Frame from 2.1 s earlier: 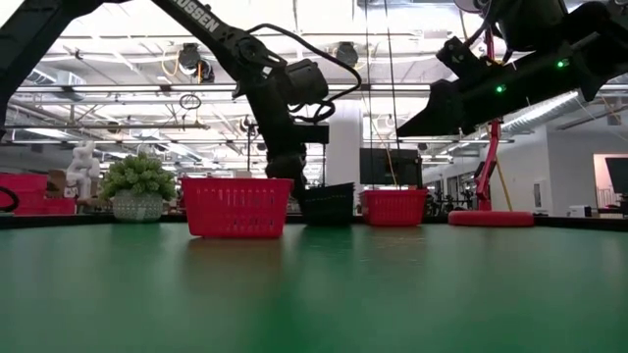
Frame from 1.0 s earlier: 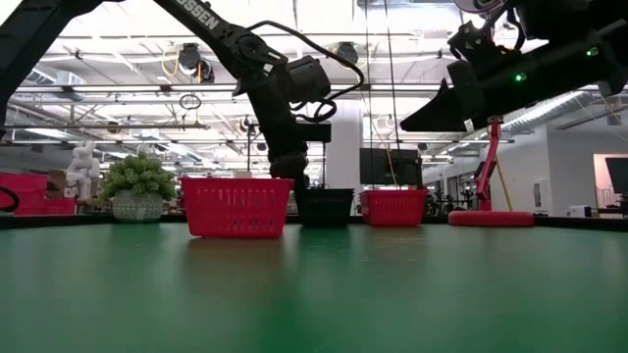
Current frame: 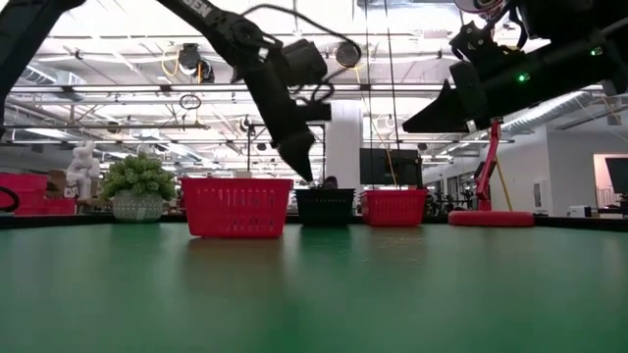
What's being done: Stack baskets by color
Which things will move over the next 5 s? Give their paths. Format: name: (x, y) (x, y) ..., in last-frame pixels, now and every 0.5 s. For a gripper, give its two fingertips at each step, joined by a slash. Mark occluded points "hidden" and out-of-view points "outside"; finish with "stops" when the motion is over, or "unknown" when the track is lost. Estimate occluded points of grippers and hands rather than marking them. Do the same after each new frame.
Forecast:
red plastic basket: (237, 207) (237, 207) (237, 207) (238, 207) (249, 204) (270, 191) (272, 188) (273, 187) (281, 177) (299, 140) (330, 61)
robot's left gripper: (311, 180)/(312, 182) (280, 142)/(277, 139) (231, 159)/(216, 163) (212, 184)/(199, 188) (221, 191)/(220, 191) (245, 166)/(244, 166) (246, 164)/(245, 165) (247, 162)/(247, 162) (253, 154)/(248, 157) (210, 102)/(204, 96) (198, 135)/(195, 128)
robot's right gripper: (405, 125)/(409, 127) (409, 122)/(413, 125) (409, 108)/(412, 115) (405, 99)/(408, 105) (328, 90)/(332, 95) (271, 135)/(277, 136) (275, 146)/(285, 148) (290, 165)/(293, 165) (294, 165)/(294, 165) (324, 119)/(324, 119) (360, 26)/(360, 26)

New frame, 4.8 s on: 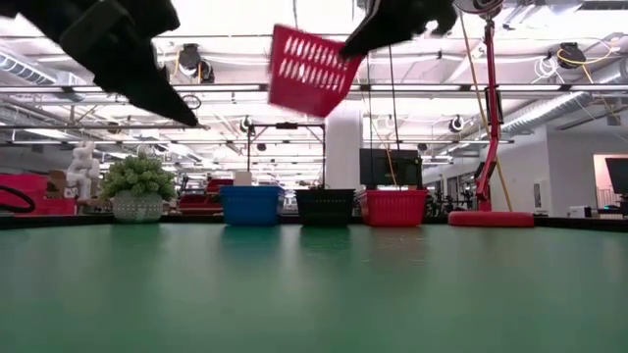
red plastic basket: (313, 72) (354, 46) (372, 49) (374, 72) (376, 103) (379, 140) (389, 172) (388, 170) (391, 175) (391, 188) (392, 195)
robot's left gripper: (196, 122)/(192, 117) (201, 138)/(197, 130) stops
robot's right gripper: (340, 53)/(340, 53) (385, 19)/(385, 19) (394, 43)/(394, 43) (394, 60)/(394, 60) (392, 91)/(392, 91) (390, 135)/(389, 134) (403, 159)/(403, 159) (403, 159)/(403, 159) (405, 163)/(405, 162) (404, 172)/(403, 170) (400, 155)/(400, 156)

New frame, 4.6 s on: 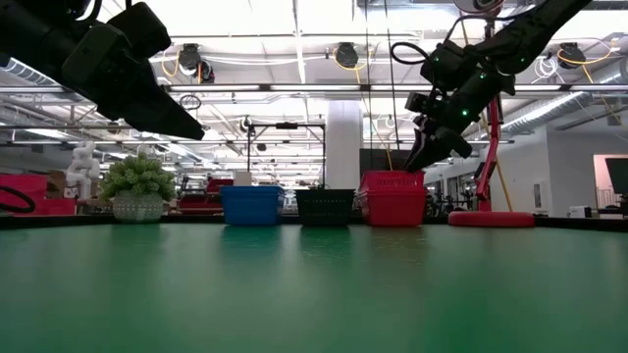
red plastic basket: (391, 190) (392, 197) (394, 203) stops
robot's left gripper: (203, 134)/(200, 128) (204, 134)/(199, 128) (205, 76)/(203, 67) (196, 77)/(195, 73) (185, 94)/(184, 93) (168, 94)/(168, 93) (158, 91)/(157, 91) (149, 86)/(149, 86) (146, 86)/(146, 86) (146, 93)/(145, 93) (138, 68)/(138, 68)
robot's right gripper: (404, 171)/(402, 169) (396, 140)/(396, 144) (396, 79)/(396, 81) (409, 68)/(409, 69) (449, 91)/(449, 91) (484, 89)/(484, 89) (498, 84)/(498, 84) (501, 92)/(501, 92) (504, 87)/(504, 87) (504, 91)/(504, 91) (503, 100)/(503, 100)

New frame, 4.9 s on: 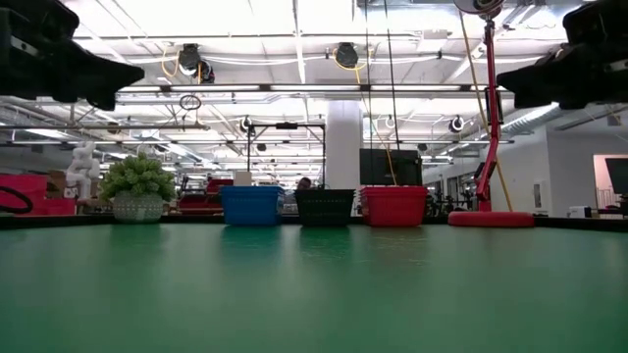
robot's left gripper: (141, 74)/(141, 74) (150, 80)/(149, 80) (150, 85)/(150, 85) (150, 85)/(150, 85) (147, 85)/(147, 84) (149, 80)/(147, 78) stops

